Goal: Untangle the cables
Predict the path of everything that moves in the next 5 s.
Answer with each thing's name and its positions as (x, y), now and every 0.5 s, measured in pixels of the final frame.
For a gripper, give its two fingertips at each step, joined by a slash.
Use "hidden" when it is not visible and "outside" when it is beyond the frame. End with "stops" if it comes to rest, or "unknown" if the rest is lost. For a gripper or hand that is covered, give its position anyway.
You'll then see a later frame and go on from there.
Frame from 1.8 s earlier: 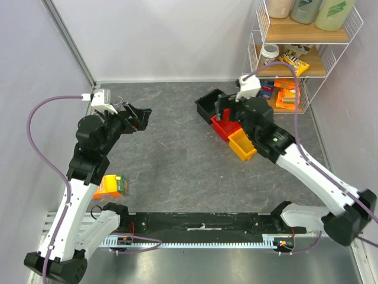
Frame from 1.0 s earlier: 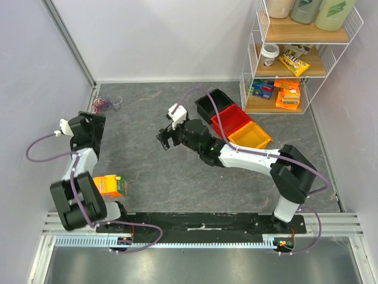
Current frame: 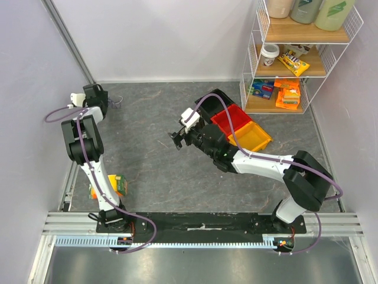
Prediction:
white cable: (108, 103) (123, 113) (166, 134) (176, 161) (179, 169) (180, 169) (186, 168) (197, 167) (195, 174) (182, 181) (179, 178)
thin black cable: hidden (127, 119) (163, 135) (173, 160) (175, 167) (177, 167) (185, 159) (197, 148) (192, 163) (179, 169) (190, 161)
thin black cable: (108, 105) (124, 116) (166, 141) (175, 168) (177, 176) (178, 176) (183, 170) (192, 161) (192, 171) (177, 185) (180, 183)
thin red cable: hidden hidden (159, 130) (168, 155) (171, 163) (172, 163) (184, 161) (203, 159) (197, 167) (182, 178) (182, 177)
thin red cable: hidden hidden (161, 131) (169, 158) (171, 166) (172, 165) (185, 167) (204, 168) (198, 170) (183, 182) (182, 181)
purple cable: (107, 105) (123, 115) (165, 138) (173, 164) (175, 172) (176, 172) (183, 167) (196, 161) (193, 170) (178, 182) (180, 181)
robot's left gripper: (104, 105)/(104, 94) (114, 110)/(114, 110) (164, 139)/(164, 139) (161, 151)/(172, 145) (163, 171)/(171, 166) (168, 171)/(176, 166) (170, 169)/(173, 167) (169, 166)/(169, 166) (165, 161)/(173, 161) (174, 168)/(181, 168) (171, 170)/(176, 168)
robot's right gripper: (169, 133)/(185, 118) (169, 132)/(185, 118) (175, 129)/(191, 117) (183, 148)/(198, 141) (176, 171)/(185, 166) (182, 171)/(182, 171) (181, 150)/(181, 150) (199, 116)/(199, 116) (182, 145)/(182, 145) (177, 151)/(177, 151) (211, 131)/(211, 131)

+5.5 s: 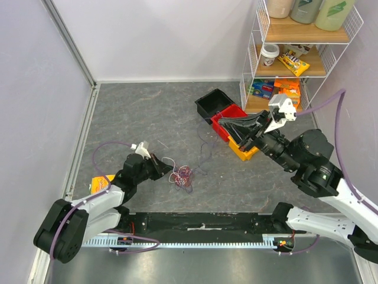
white cable: (177, 173) (168, 170) (158, 167) stops
thin black cable: (203, 151) (213, 152) (218, 155) (222, 155) (238, 141) (247, 135) (247, 140) (246, 140) hidden (246, 140) (246, 140)
thin black cable: (185, 180) (178, 180) (171, 181) stops
thin red cable: (183, 175) (173, 172) (163, 169) stops
thin red cable: (183, 178) (173, 175) (163, 172) stops
purple cable: (184, 179) (176, 176) (168, 173) stops
robot's left gripper: (172, 168)/(172, 168) (165, 164)/(165, 164) (155, 161)/(155, 161) (155, 163)/(155, 163) (155, 164)/(155, 164) (155, 162)/(155, 162) (155, 162)/(155, 162) (155, 162)/(155, 162) (155, 162)/(155, 162) (156, 162)/(156, 162) (154, 163)/(160, 160)
robot's right gripper: (219, 119)/(219, 119) (278, 101)/(278, 101) (224, 134)/(224, 134) (227, 119)/(227, 119) (261, 88)/(261, 88) (263, 103)/(263, 103) (248, 130)/(248, 130) (246, 142)/(246, 142) (239, 132)/(253, 132) (173, 180)/(183, 171) (175, 178)/(176, 178)

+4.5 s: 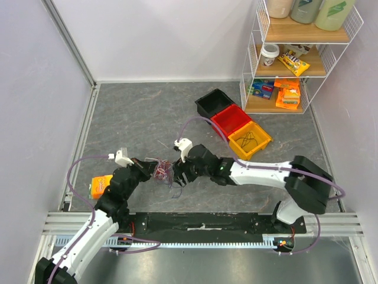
white cable: (158, 167) (159, 167) (159, 168) (159, 170) (154, 173) (163, 174) (173, 178) (177, 180) stops
thin black cable: (171, 181) (171, 183) (170, 184) (169, 185) (168, 177) (182, 170) (212, 151) (229, 132) (238, 131) (249, 137) (249, 140)
thin red cable: (163, 169) (164, 171) (163, 172) (162, 173) (155, 175) (165, 176) (177, 177) (181, 177) stops
thin red cable: (163, 172) (163, 174) (163, 175) (162, 176) (154, 178) (165, 180) (177, 181) (182, 182) stops
purple cable: (168, 173) (167, 174) (167, 175) (165, 177) (158, 176) (167, 176) (178, 176) (182, 176) stops
robot's left gripper: (156, 162)/(156, 162) (154, 163)/(159, 160) (154, 165)/(161, 161) (152, 168)/(163, 162) (150, 164)/(161, 159) (167, 179)/(175, 176) (165, 177)/(173, 173) (165, 170)/(173, 167) stops
robot's right gripper: (173, 178)/(184, 169) (175, 179)/(176, 178) (171, 181)/(181, 174) (176, 191)/(176, 191) (181, 177)/(181, 177) (188, 167)/(188, 167) (237, 132)/(237, 132) (227, 127)/(227, 127) (261, 111)/(261, 111) (261, 109)/(261, 109) (258, 119)/(258, 119)

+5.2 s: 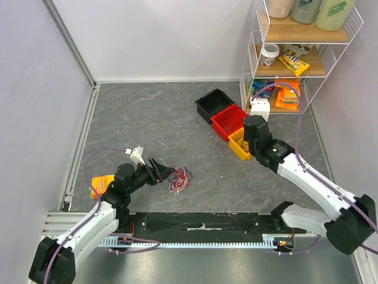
white cable: (177, 180) (177, 180) (177, 180) (177, 180) (177, 180) (176, 175) (177, 167) (178, 177) (178, 180) (178, 186) (176, 192)
thin red cable: (181, 177) (181, 177) (181, 177) (181, 177) (181, 177) (180, 172) (180, 158) (178, 159) (180, 149) (190, 128) (205, 127)
thin red cable: (182, 182) (182, 182) (182, 182) (182, 182) (182, 182) (181, 177) (181, 168) (182, 178) (182, 181) (182, 186) (181, 190)
purple cable: (182, 176) (182, 176) (182, 176) (182, 176) (182, 176) (181, 173) (181, 168) (182, 179) (182, 182) (184, 186) (184, 187)
robot's left gripper: (167, 172)/(175, 169) (167, 171)/(175, 169) (167, 172)/(175, 169) (169, 176)/(175, 174) (168, 177)/(177, 174) (173, 180)/(180, 177) (175, 176)/(180, 174) (164, 163)/(168, 166) (180, 173)/(185, 171) (182, 178)/(186, 175) (180, 176)/(185, 174)
robot's right gripper: (253, 126)/(253, 126) (248, 141)/(248, 141) (238, 137)/(248, 136) (184, 175)/(192, 169) (182, 179)/(182, 179) (181, 168)/(181, 168) (181, 144)/(181, 144) (177, 146)/(177, 146) (176, 142)/(176, 142) (201, 88)/(201, 88) (216, 97)/(216, 97)

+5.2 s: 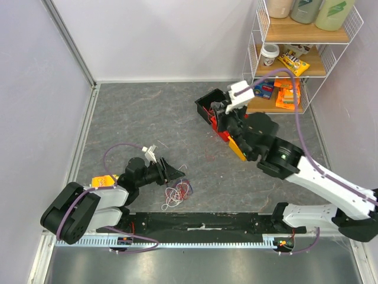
thin red cable: (210, 127) (231, 115) (226, 121) (226, 112) (226, 110) (228, 121) (229, 120) (229, 121) hidden hidden hidden
robot's right gripper: (214, 102)/(214, 102) (245, 79)/(245, 79) (233, 106)/(233, 106) (238, 78)/(238, 78) (235, 86)/(235, 86) (234, 99)/(234, 99) (250, 63)/(250, 63) (243, 80)/(243, 80) (236, 117)/(236, 117) (225, 120)/(238, 117) (202, 135)/(215, 127)

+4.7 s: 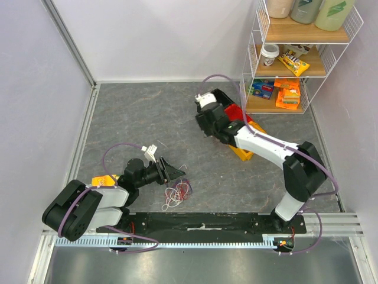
white cable: (175, 194) (175, 194) (175, 194) (175, 194) (175, 194) (175, 194) (175, 194) (175, 194) (175, 194) (174, 192) (174, 185)
purple cable: (184, 187) (184, 187) (184, 187) (184, 187) (184, 187) (184, 187) (184, 187) (181, 185) (181, 185) (182, 184) (182, 178)
robot's left gripper: (180, 175)/(185, 173) (180, 175)/(185, 173) (180, 175)/(185, 174) (180, 176)/(185, 174) (180, 175)/(185, 174) (180, 175)/(185, 174) (180, 175)/(186, 173) (171, 168)/(178, 168) (171, 190)/(178, 187) (176, 182)/(178, 182) (175, 175)/(176, 175)
robot's right gripper: (206, 127)/(220, 121) (203, 131)/(215, 123) (204, 122)/(210, 117) (204, 118)/(207, 116) (206, 116)/(206, 116) (229, 97)/(229, 97) (229, 116)/(232, 116) (201, 140)/(211, 136) (183, 186)/(191, 179) (179, 172)/(179, 172) (178, 147)/(187, 142)

